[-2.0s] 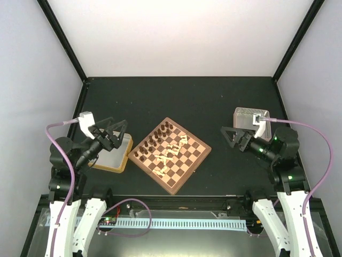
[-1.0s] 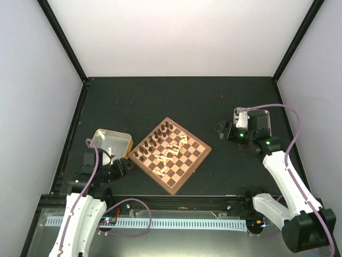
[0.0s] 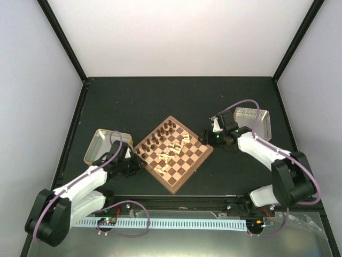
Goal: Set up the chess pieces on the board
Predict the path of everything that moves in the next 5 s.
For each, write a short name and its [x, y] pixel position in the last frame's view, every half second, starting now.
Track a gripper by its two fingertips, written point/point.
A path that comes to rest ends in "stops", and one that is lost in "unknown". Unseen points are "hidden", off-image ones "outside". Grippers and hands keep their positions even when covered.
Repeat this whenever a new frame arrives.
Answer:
wooden chessboard: [172, 155] [179, 149] [184, 144] stops
light wooden chess piece: [161, 155] [166, 147] [171, 140] stops
robot's left gripper: [143, 167]/[147, 164] [148, 155]/[150, 153] [152, 143]/[155, 142] [148, 140]/[152, 138] [146, 137]/[151, 135] stops
robot's right gripper: [198, 139]/[208, 141] [200, 141]/[207, 141] [200, 135]/[208, 135] [194, 135]/[199, 135] [194, 137]/[196, 136] [200, 131]/[202, 131] [210, 149]/[212, 148] [210, 150]/[215, 150] [211, 148]/[213, 148] [207, 146]/[213, 145] [192, 137]/[200, 135]

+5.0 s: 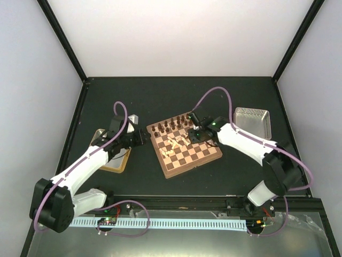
light wooden chess piece: [172, 140] [172, 140] [172, 140] [172, 138] [173, 139] [173, 142] [173, 142] hidden hidden [180, 145] [184, 146]
robot's left gripper: [143, 138]/[150, 136] [142, 136]/[149, 134] [142, 137]/[149, 135] [142, 139]/[151, 136] [158, 142]/[165, 138] [167, 142]/[171, 139] [171, 139]/[172, 138] [167, 137]/[168, 136] [167, 141]/[169, 141] [172, 141]/[174, 142] [193, 143]/[194, 146]
robot's right gripper: [191, 137]/[198, 135] [177, 149]/[183, 146] [178, 148]/[181, 146] [179, 145]/[181, 144] [180, 147]/[182, 146] [177, 148]/[179, 147] [177, 149]/[178, 147] [184, 151]/[186, 150] [181, 150]/[185, 148] [186, 137]/[195, 136] [197, 136]/[206, 135]

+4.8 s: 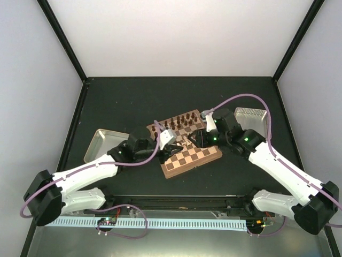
light wooden chess piece: [184, 146] hidden hidden hidden hidden hidden hidden hidden [209, 145] stops
robot's left gripper: [181, 145]/[182, 148] [196, 151]/[197, 154] [195, 154]/[198, 157] [194, 152]/[198, 155] [186, 144]/[194, 148] [154, 134]/[164, 135] [152, 134]/[162, 135] [153, 135]/[163, 136] [151, 134]/[161, 134] [146, 136]/[157, 135] [147, 136]/[157, 136]
robot's right gripper: [189, 137]/[197, 136] [210, 139]/[220, 140] [219, 143]/[230, 145] [223, 144]/[233, 146] [212, 148]/[223, 149] [193, 155]/[203, 154] [197, 154]/[200, 153] [198, 153]/[203, 152] [190, 135]/[198, 133] [185, 132]/[191, 130] [186, 133]/[190, 132]

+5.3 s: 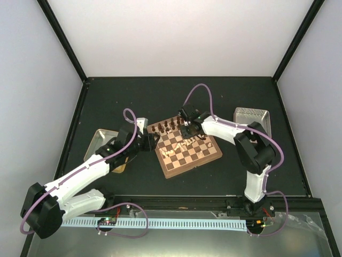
robot's left gripper: [149, 137]/[159, 137] [161, 128]/[169, 129] [170, 128]/[174, 128] [172, 129]/[173, 129] [167, 132]/[168, 132] [174, 156]/[176, 156] [179, 162]/[181, 163] [197, 144]/[199, 145] [204, 144]/[206, 145] stops
robot's right gripper: [187, 132]/[189, 131] [178, 128]/[180, 126] [172, 132]/[174, 129] [171, 134]/[173, 130] [182, 138]/[192, 129] [194, 143]/[207, 142] [205, 142]/[218, 144] [221, 139]/[234, 144] [230, 141]/[243, 146] [232, 141]/[245, 147] [233, 141]/[246, 147]

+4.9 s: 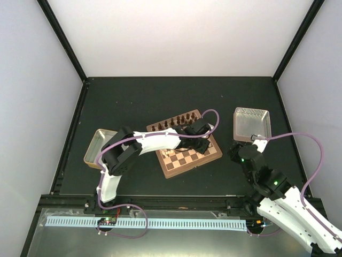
robot's left gripper: [203, 145]/[206, 147] [204, 145]/[207, 146] [203, 143]/[208, 146] [191, 126]/[199, 129] [143, 130]/[153, 130] [131, 134]/[142, 132] [130, 136]/[142, 135] [131, 139]/[143, 139] [131, 139]/[143, 139] [131, 139]/[143, 139] [134, 141]/[146, 140]
robot's right gripper: [232, 141]/[246, 147] [233, 141]/[246, 147] [233, 141]/[246, 148] [221, 141]/[235, 144] [180, 129]/[189, 129] [164, 129]/[172, 129] [167, 134]/[174, 134] [166, 131]/[174, 131] [169, 132]/[174, 132] [171, 133]/[173, 133] [171, 140]/[173, 140]

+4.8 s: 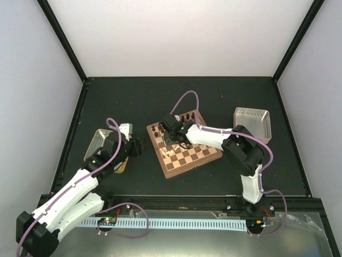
robot's left gripper: [133, 140]/[144, 140] [139, 141]/[150, 141] [161, 139]/[167, 139] [166, 144]/[169, 143] [167, 143]/[168, 143] [178, 143]/[179, 143] [195, 146]/[197, 146] [196, 147]/[200, 149] [195, 144]/[201, 147] [168, 128]/[177, 131] [139, 129]/[150, 128]
robot's right gripper: [171, 138]/[173, 137] [171, 139]/[173, 138] [169, 144]/[170, 142] [168, 146]/[169, 144] [168, 150]/[174, 139] [206, 131]/[218, 133] [220, 137]/[231, 143] [220, 138]/[231, 145] [218, 139]/[230, 145] [195, 133]/[206, 133] [179, 150]/[186, 147]

